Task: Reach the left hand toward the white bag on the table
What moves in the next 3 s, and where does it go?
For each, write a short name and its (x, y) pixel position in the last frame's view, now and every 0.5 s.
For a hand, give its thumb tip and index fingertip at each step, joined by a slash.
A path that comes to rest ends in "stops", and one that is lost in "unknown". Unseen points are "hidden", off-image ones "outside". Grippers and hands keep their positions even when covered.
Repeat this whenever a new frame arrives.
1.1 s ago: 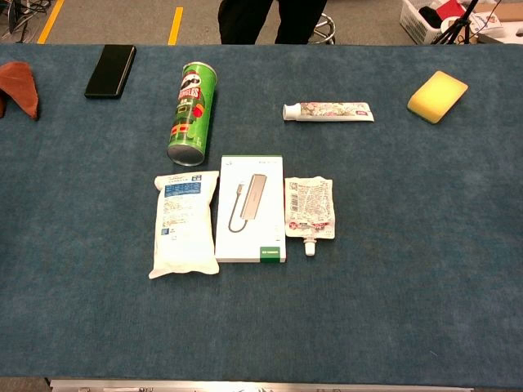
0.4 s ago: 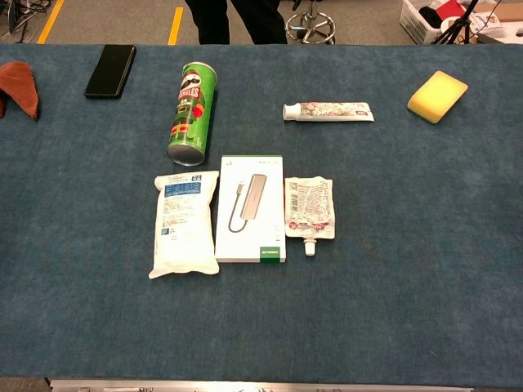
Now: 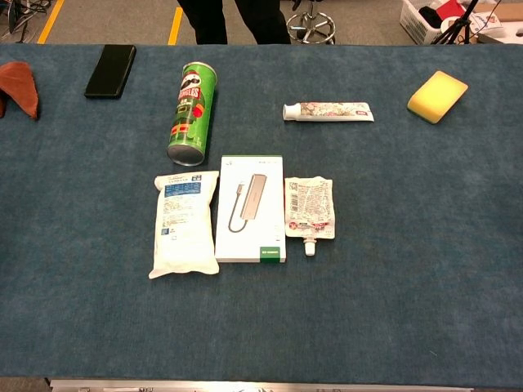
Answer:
left black five-fingered robot hand: outside outside outside outside outside (36, 130)/(88, 162) (58, 128)/(113, 167)

